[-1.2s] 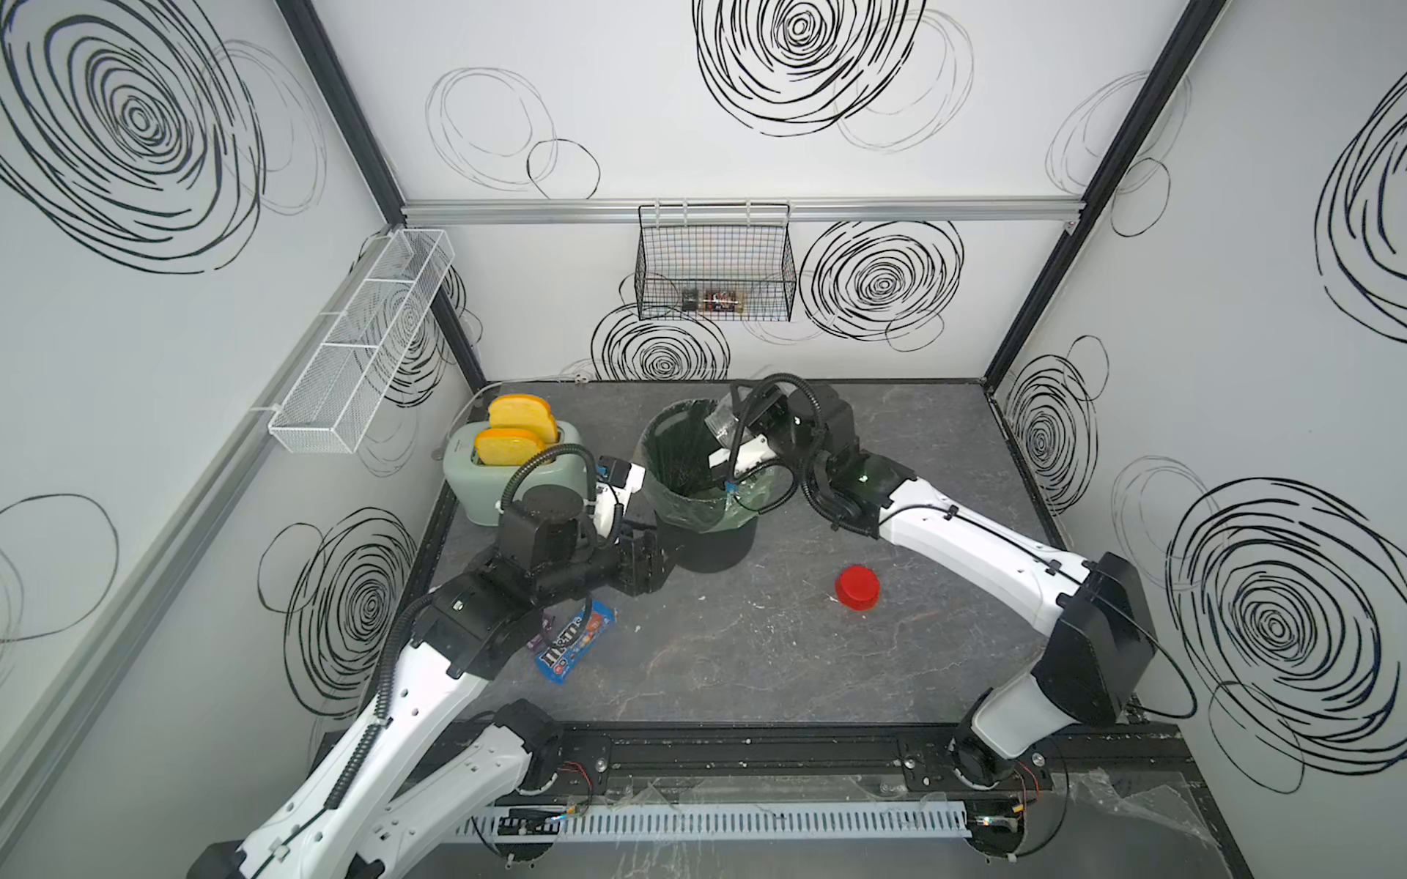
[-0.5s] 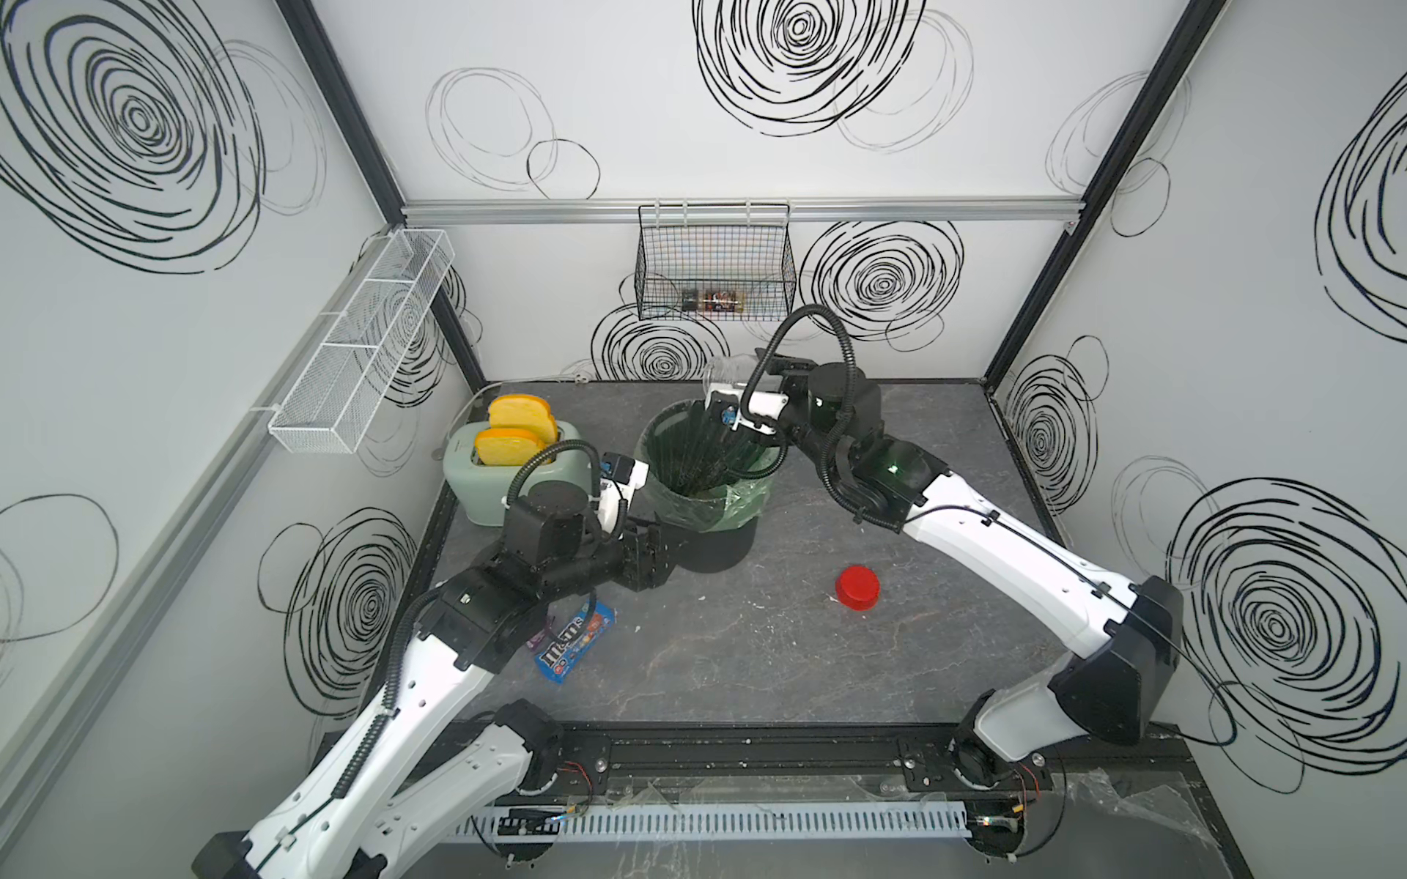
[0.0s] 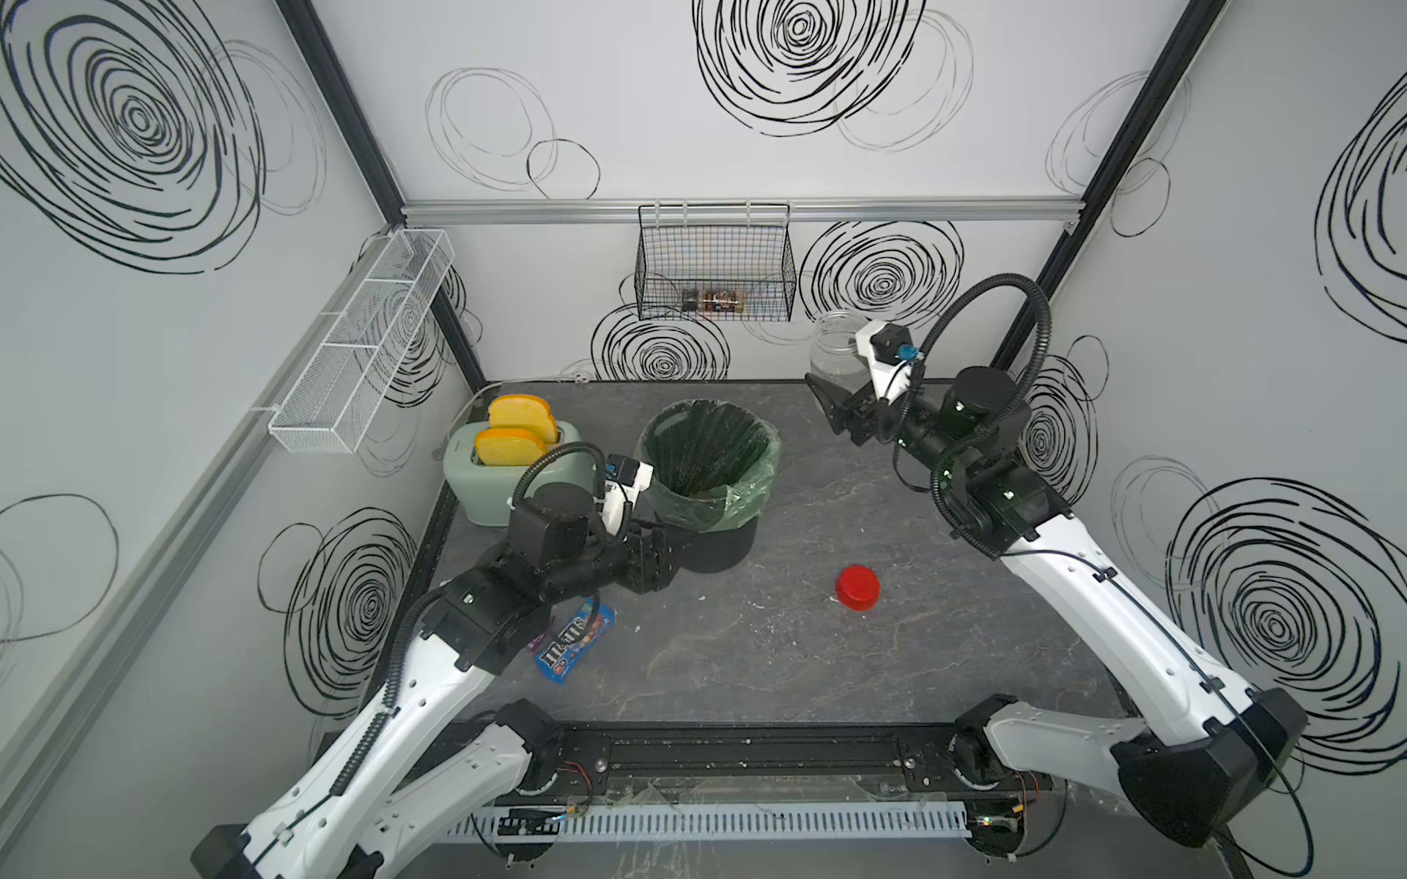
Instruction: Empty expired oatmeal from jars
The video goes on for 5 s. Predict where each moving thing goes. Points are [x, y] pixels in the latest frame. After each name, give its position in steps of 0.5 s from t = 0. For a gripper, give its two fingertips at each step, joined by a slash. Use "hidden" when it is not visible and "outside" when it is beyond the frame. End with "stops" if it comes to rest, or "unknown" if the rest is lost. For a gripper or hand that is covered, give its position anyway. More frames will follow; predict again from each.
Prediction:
clear plastic jar: [840, 365] [884, 466] [842, 550] [820, 578] [794, 565] [789, 567] [790, 569] [791, 576] stops
robot's left gripper: [665, 530]/[697, 542] [682, 540]/[715, 554] [688, 576]/[722, 595] [681, 600]/[716, 621] [677, 598]/[713, 618] [672, 599]/[709, 619] [668, 599]/[705, 618] [669, 600]/[706, 620] [669, 601]/[707, 620] [646, 568]/[700, 589] [531, 494]/[588, 486]
robot's right gripper: [811, 374]/[851, 344] [851, 469]/[887, 451] [817, 563]/[850, 539] [799, 586]/[830, 563] [771, 570]/[801, 546] [769, 572]/[798, 551] [763, 578]/[797, 552] [761, 575]/[801, 544] [769, 580]/[810, 547] [792, 559]/[837, 524] [943, 445]/[1002, 456]

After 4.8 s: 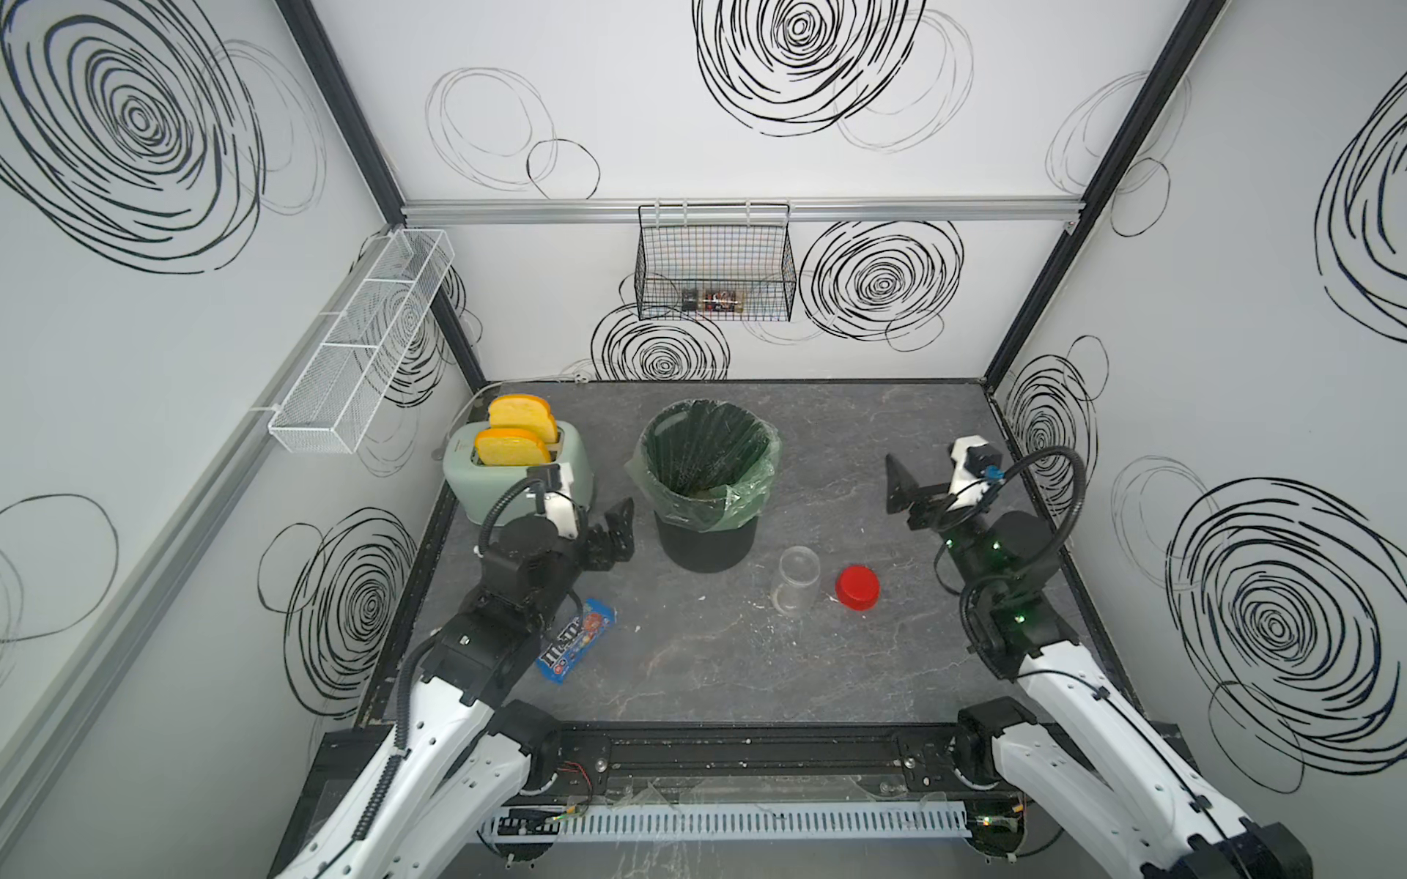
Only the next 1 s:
robot's left gripper: [575, 504]/[631, 502] [536, 533]/[590, 527] [551, 507]/[605, 507]
robot's right gripper: [885, 457]/[944, 448] [950, 500]/[1006, 522] [913, 509]/[970, 518]

